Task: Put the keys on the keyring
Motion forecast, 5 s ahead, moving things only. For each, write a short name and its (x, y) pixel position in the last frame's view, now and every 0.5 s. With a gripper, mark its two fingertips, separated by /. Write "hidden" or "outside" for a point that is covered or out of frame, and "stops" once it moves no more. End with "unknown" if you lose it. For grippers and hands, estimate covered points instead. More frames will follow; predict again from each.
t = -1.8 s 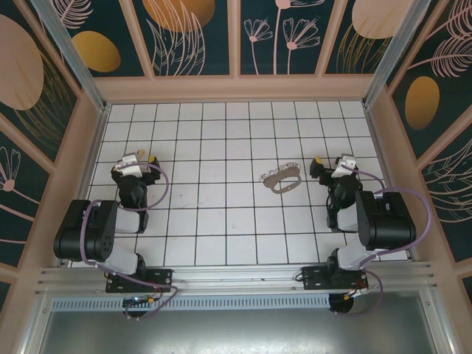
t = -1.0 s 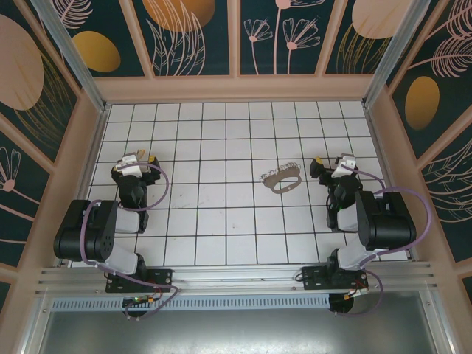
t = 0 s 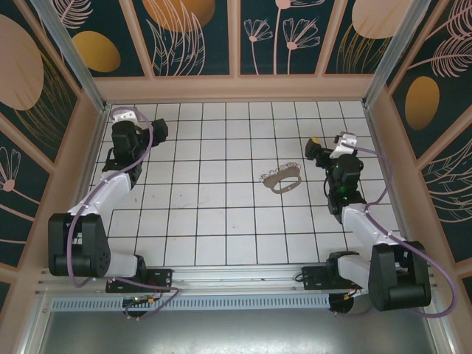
robot's left gripper: (135, 129)/(159, 122) (130, 130)/(154, 120) (126, 142)/(144, 133) (133, 154)/(148, 146) (138, 156)/(147, 150) (154, 156)/(159, 154) (179, 159)/(180, 158) (231, 170)/(232, 170) (227, 163)/(242, 160) (206, 158)/(229, 157) (199, 159)/(222, 160)
robot's right gripper: (315, 138)/(342, 142) (287, 145)/(310, 145) (277, 143)/(300, 140) (275, 142)/(298, 139) (277, 138)/(300, 135) (283, 135)/(307, 131) (288, 136)/(313, 133) (295, 139)/(320, 137) (296, 143)/(320, 142) (283, 161)/(306, 159) (277, 171)/(299, 169)

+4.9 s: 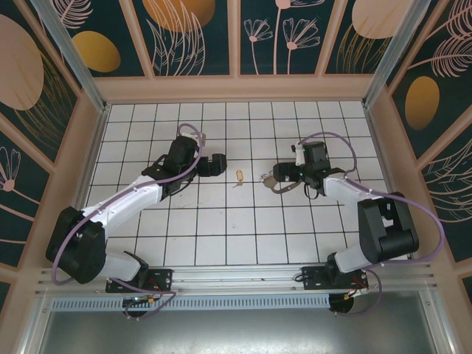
robot's left gripper: (199, 159)/(222, 160) (200, 159)/(223, 160) (197, 161)/(221, 162) (196, 162)/(219, 163) (195, 164)/(219, 165) (195, 163)/(218, 164) (194, 164)/(218, 165) (193, 167)/(216, 168) stops
robot's right gripper: (277, 170)/(300, 168) (273, 166)/(294, 163) (274, 168)/(293, 166) (277, 171)/(290, 169) (281, 171)/(286, 170) (283, 171)/(283, 171) (281, 173)/(281, 173) (269, 176)/(278, 174) (261, 182)/(269, 179) (261, 186)/(268, 181) (263, 182)/(267, 178)

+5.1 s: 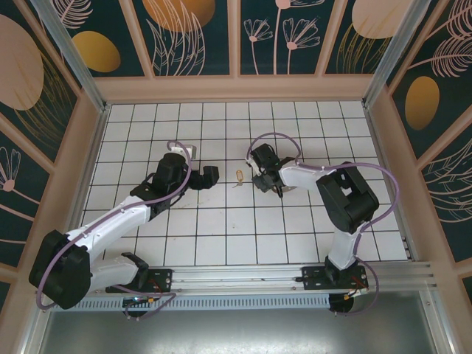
metal keyring plate with rings: (283, 177) (267, 182) (251, 188) (242, 195) (241, 204) (240, 208) (240, 207) (239, 207) (236, 208) (237, 206) (239, 213)
robot's left gripper: (191, 169)/(215, 169) (191, 169)/(215, 169) (204, 165)/(218, 170) (218, 172)/(225, 185) (226, 187)/(229, 201) (236, 191)/(237, 198) (238, 195)/(239, 198) (238, 197)/(238, 197) (236, 193)/(236, 193) (235, 192)/(235, 193) (236, 193)/(237, 198)
robot's right gripper: (263, 181)/(266, 178) (264, 180)/(264, 180) (249, 177)/(249, 177) (239, 183)/(239, 183) (241, 193)/(241, 193) (240, 196)/(240, 196) (239, 196)/(239, 196) (239, 195)/(239, 195) (240, 194)/(240, 193) (240, 193)/(240, 193) (240, 200)/(240, 199)

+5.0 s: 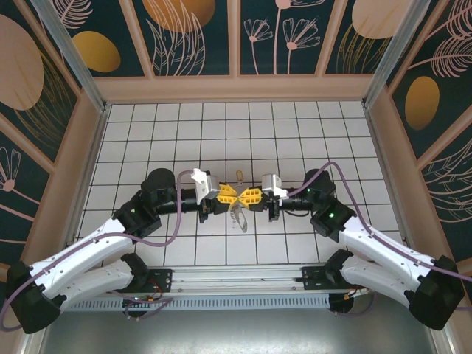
metal keyring plate with rings: (239, 213) (236, 206) (235, 202) (235, 207) (233, 210) (232, 213) (231, 222) (235, 220) stops
robot's left gripper: (236, 193)/(237, 198) (235, 194)/(235, 194) (233, 188)/(233, 188) (228, 195)/(228, 195) (227, 196)/(227, 196) (219, 186)/(223, 197) (222, 195)/(224, 205) (226, 197)/(227, 207) (234, 199)/(234, 207) (238, 204)/(237, 211) (240, 204)/(240, 210)
robot's right gripper: (239, 200)/(239, 199) (237, 203)/(238, 191) (238, 201)/(241, 192) (233, 197)/(235, 190) (230, 197)/(230, 195) (235, 205)/(235, 205) (233, 211)/(233, 211) (241, 207)/(241, 207) (241, 208)/(241, 208) (243, 208)/(243, 208) (245, 207)/(245, 207)

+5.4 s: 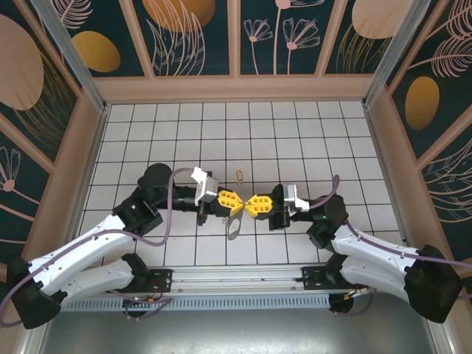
metal keyring plate with rings: (234, 220) (236, 207) (242, 209) (243, 210) (241, 211) (244, 212) (244, 217) (242, 220) (243, 218) (245, 214) (239, 221)
robot's left gripper: (243, 205)/(243, 205) (243, 193)/(243, 193) (241, 197)/(241, 197) (240, 197)/(240, 197) (242, 199)/(242, 199) (241, 202)/(241, 202) (241, 207)/(241, 207) (241, 210)/(241, 210) (244, 203)/(244, 211) (245, 203)/(245, 203) (244, 200)/(245, 205)
robot's right gripper: (246, 205)/(246, 205) (243, 195)/(244, 191) (244, 198)/(244, 198) (245, 197)/(246, 193) (244, 194)/(246, 189) (242, 199)/(246, 189) (241, 205)/(244, 192) (241, 209)/(243, 197) (243, 204)/(246, 193) (244, 203)/(247, 194) (246, 199)/(246, 199)

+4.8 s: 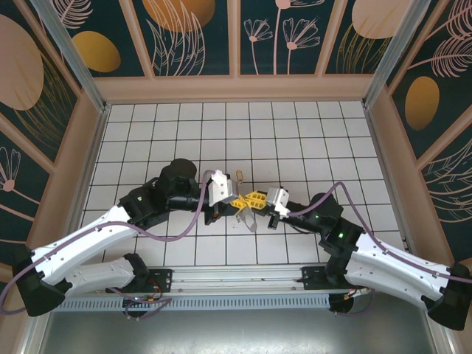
metal keyring plate with rings: (246, 214) (228, 233) (214, 235) stops
robot's left gripper: (245, 203)/(245, 203) (238, 186)/(242, 197) (223, 177)/(231, 186) (189, 184)/(201, 186) (185, 205)/(195, 204) (183, 220)/(191, 218) (188, 220)/(194, 218) (189, 221)/(195, 220) (190, 222)/(194, 221) (192, 223)/(194, 223) (196, 215)/(196, 215)
robot's right gripper: (245, 199)/(245, 199) (245, 196)/(245, 196) (246, 187)/(253, 178) (242, 191)/(252, 181) (242, 202)/(255, 188) (240, 204)/(252, 187) (239, 205)/(250, 187) (242, 205)/(253, 187) (244, 205)/(255, 186) stops

